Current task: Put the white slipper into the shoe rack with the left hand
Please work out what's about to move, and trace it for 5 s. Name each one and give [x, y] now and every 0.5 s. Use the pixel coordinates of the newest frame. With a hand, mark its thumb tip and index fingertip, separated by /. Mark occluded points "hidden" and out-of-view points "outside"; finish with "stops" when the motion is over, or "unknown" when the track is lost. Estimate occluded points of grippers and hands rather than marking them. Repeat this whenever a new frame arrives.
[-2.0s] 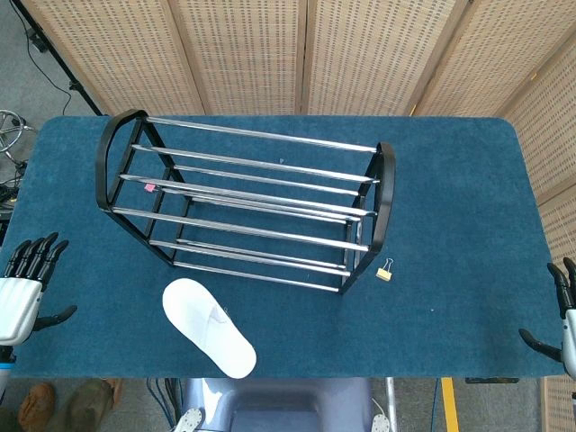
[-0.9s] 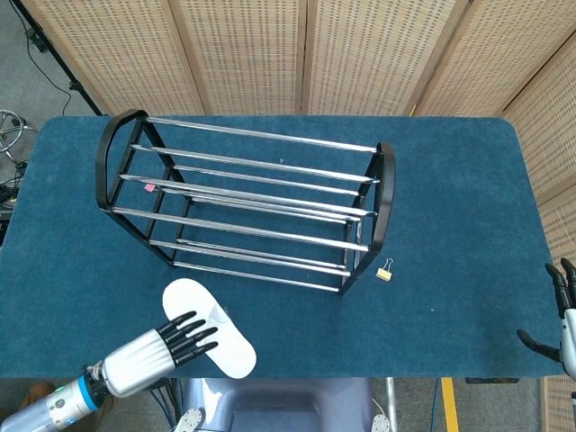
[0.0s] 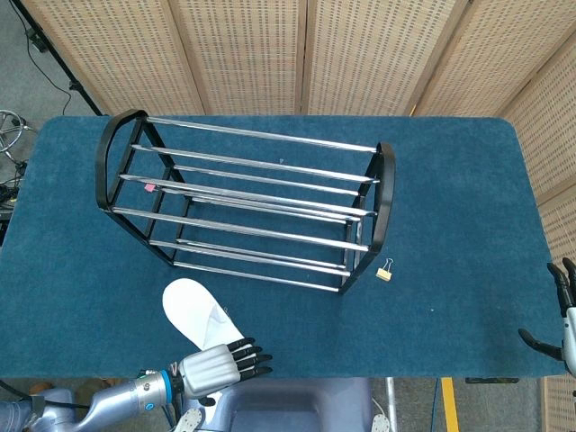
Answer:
white slipper: [209, 328] [209, 328] [209, 328] [202, 326] [199, 326] [199, 326] [199, 326] [195, 324] [181, 317] [172, 316] [172, 316]
left robot hand: [214, 401]/[271, 370] [213, 398]/[269, 366] [210, 401]/[266, 372] [195, 410]/[252, 378] [169, 418]/[228, 387] [183, 412]/[240, 381] [193, 414]/[252, 386] [182, 420]/[242, 392] [154, 418]/[213, 385] [152, 395]/[203, 356] [182, 342]/[216, 297]
right robot hand: [519, 329]/[548, 264] [518, 329]/[547, 264] [518, 329]/[547, 264] [518, 330]/[546, 264] [516, 330]/[544, 265] [515, 331]/[542, 265] [517, 330]/[544, 265] [515, 331]/[542, 266] [512, 332]/[538, 266] stops

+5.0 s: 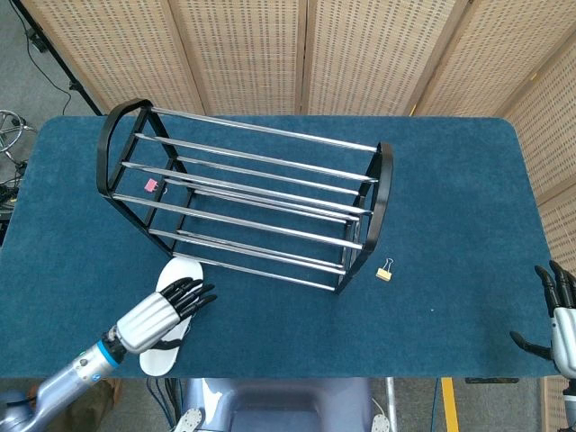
white slipper: [172, 316] [172, 316] [172, 316] [171, 316] [170, 316] [169, 316] [169, 316] [168, 326] [173, 325] [190, 310] [201, 295]
left robot hand: [182, 342]/[216, 297] [191, 326]/[222, 283] [184, 318]/[212, 278] [181, 316]/[205, 281] [173, 317]/[198, 284] [168, 319]/[196, 287] [179, 311]/[198, 292] [178, 311]/[187, 304] [182, 315]/[195, 311] [198, 305]/[213, 300] [212, 290]/[225, 285]

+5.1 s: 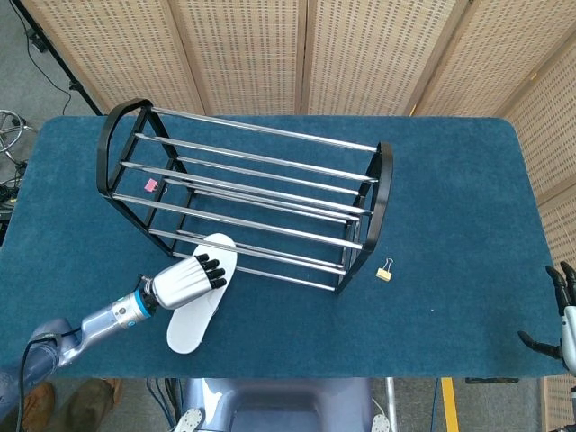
white slipper: [203, 293] [213, 277] [218, 270] [227, 258] [237, 249] [242, 244] stops
left robot hand: [213, 288]/[226, 283] [223, 268]/[234, 262] [231, 260]/[242, 252] [238, 248]/[250, 239] [249, 238]/[260, 228] [253, 233]/[265, 221] [252, 235]/[267, 220] [251, 247]/[269, 228] [257, 270]/[276, 257] [248, 312]/[267, 303] [191, 346]/[211, 330]

